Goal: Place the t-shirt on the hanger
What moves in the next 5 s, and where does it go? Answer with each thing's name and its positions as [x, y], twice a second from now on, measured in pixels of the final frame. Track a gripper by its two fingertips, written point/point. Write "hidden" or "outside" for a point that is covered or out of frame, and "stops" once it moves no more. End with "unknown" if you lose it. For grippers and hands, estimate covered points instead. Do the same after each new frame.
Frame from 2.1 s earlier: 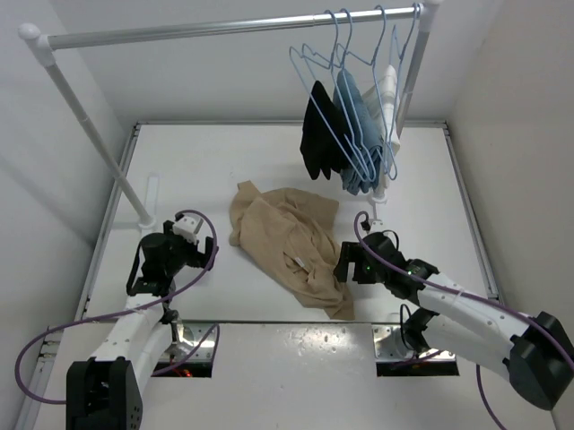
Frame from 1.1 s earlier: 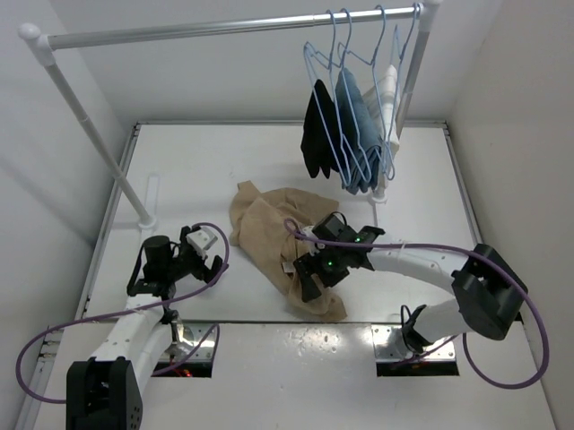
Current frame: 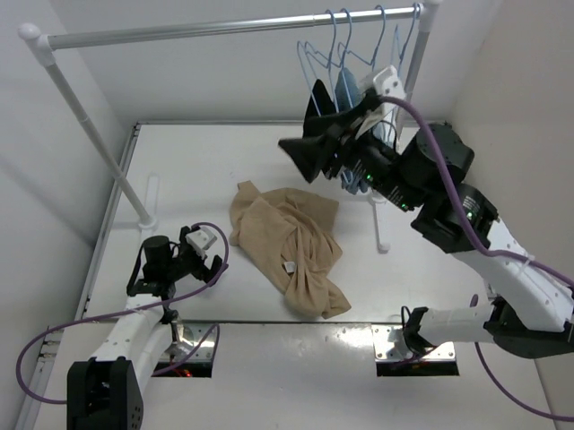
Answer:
light blue wire hanger: [328, 98] [327, 95] [328, 97] [327, 95] [324, 96] [313, 92] [295, 89] [270, 94] [280, 176] [322, 191] [340, 185]
robot's left gripper: [207, 244]/[227, 264] [207, 244]/[227, 264] [207, 244]/[227, 264] [206, 244]/[227, 264] [206, 244]/[227, 264] [206, 244]/[227, 264] [206, 244]/[227, 264] [206, 243]/[227, 263] [207, 244]/[227, 265] [227, 189]/[240, 210] [276, 203]/[285, 224]
robot's right gripper: [281, 140]/[305, 120] [311, 111]/[344, 103] [320, 113]/[349, 107] [326, 120]/[347, 115] [330, 122]/[344, 119] [328, 122]/[329, 122] [320, 111]/[321, 111] [296, 118]/[296, 118] [303, 191]/[304, 191] [344, 201]/[345, 201] [354, 203]/[355, 203]

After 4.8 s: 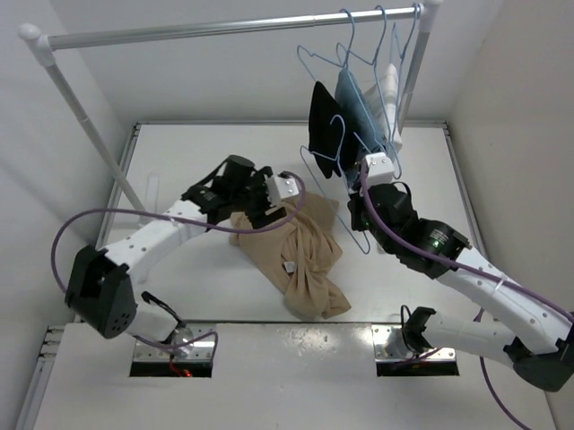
light blue wire hanger: [338, 185] [343, 185] [345, 186] [343, 200] [337, 222] [337, 231] [330, 238] [323, 233] [319, 230] [312, 227] [307, 223]
robot's left gripper: [266, 191]/[275, 217] [281, 209]/[291, 229] [283, 225]/[288, 234] [283, 227]/[284, 229] [271, 210]/[274, 214] [260, 210]/[262, 213] [262, 207]/[265, 210] [263, 210]/[266, 213] [269, 207]/[271, 210] [278, 202]/[281, 205] [287, 195]/[289, 198]
robot's right gripper: [351, 202]/[351, 202] [357, 203]/[357, 203] [359, 205]/[360, 205] [358, 213]/[359, 213] [359, 235]/[359, 235] [359, 241]/[359, 240] [351, 247]/[352, 247] [342, 241]/[343, 241] [339, 240]/[340, 239] [328, 235]/[329, 235] [323, 230]/[324, 230]

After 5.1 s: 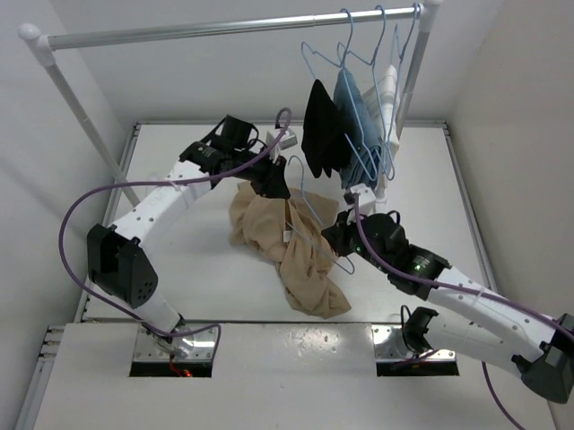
tan t-shirt: [290, 243] [290, 243] [290, 243] [288, 244] [287, 244] [287, 244] [288, 244] [280, 248] stops
light blue wire hanger: [307, 222] [307, 228] [308, 228] [306, 230] [304, 228] [298, 230] [289, 223] [271, 227] [257, 226] [250, 224] [255, 234]
robot's left gripper: [289, 193]/[291, 196] [260, 181]/[265, 198] [280, 174]/[277, 200] [284, 208]/[280, 215] [283, 214]/[282, 215] [289, 213]/[288, 214] [283, 212]/[282, 212] [252, 215]/[252, 215] [234, 215]/[234, 216] stops
robot's right gripper: [323, 231]/[323, 230] [323, 239]/[323, 238] [322, 238]/[322, 238] [323, 238]/[323, 238] [320, 240]/[320, 240] [314, 240]/[314, 240] [304, 233]/[323, 222] [299, 198]/[323, 189] [271, 258]/[292, 245] [272, 280]/[289, 268] [283, 275]/[284, 274]

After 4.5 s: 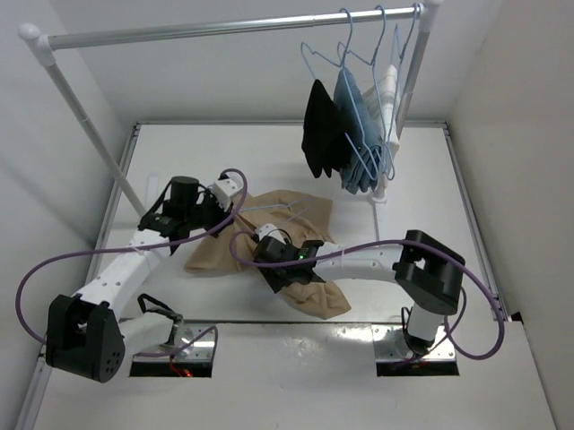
light blue wire hanger: [249, 224] [256, 235] [263, 247] [266, 246] [263, 240] [266, 242] [267, 246] [262, 256] [262, 253] [263, 244] [274, 237]
robot's left gripper: [232, 219]/[232, 219] [230, 218]/[230, 219] [230, 239]/[231, 239] [226, 236]/[226, 236] [234, 230]/[234, 230] [254, 237]/[254, 238] [257, 242]/[257, 242] [257, 254]/[257, 255] [257, 250]/[257, 251] [250, 235]/[250, 239] [242, 223]/[243, 232]
robot's right gripper: [274, 281]/[288, 271] [288, 274]/[289, 274] [331, 262]/[331, 262] [332, 258]/[332, 258] [305, 251]/[306, 251] [300, 254]/[301, 254] [306, 263]/[323, 248] [285, 262]/[301, 246] [277, 258]/[278, 256] [286, 246]/[286, 246] [301, 242]/[301, 242]

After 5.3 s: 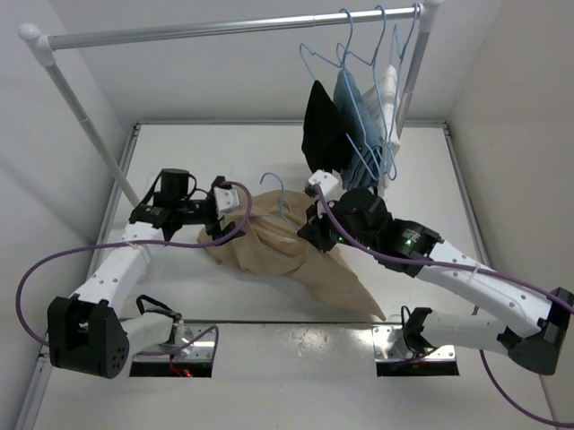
tan t-shirt: [289, 245] [286, 219] [293, 193] [308, 177] [310, 180] [310, 182] [314, 179] [314, 176] [316, 176] stops
light blue wire hanger: [278, 228] [279, 184] [295, 137] [326, 100] stops
robot's left gripper: [238, 202]/[244, 232] [214, 164]/[231, 192] [211, 162]/[230, 190] [212, 172]/[230, 199] [213, 175]/[231, 201] [214, 176]/[231, 202] [214, 180]/[231, 206] [214, 196]/[231, 221] [212, 221]/[230, 243] [196, 227]/[221, 241] [188, 224]/[215, 235]
robot's right gripper: [299, 231]/[299, 231] [298, 180]/[299, 179] [313, 129]/[313, 128] [342, 100]/[343, 100] [338, 92]/[339, 92] [339, 97]/[340, 97] [332, 101]/[372, 91] [316, 187]/[340, 154] [311, 292]/[328, 273] [356, 272]/[385, 279] [387, 262]/[411, 286]

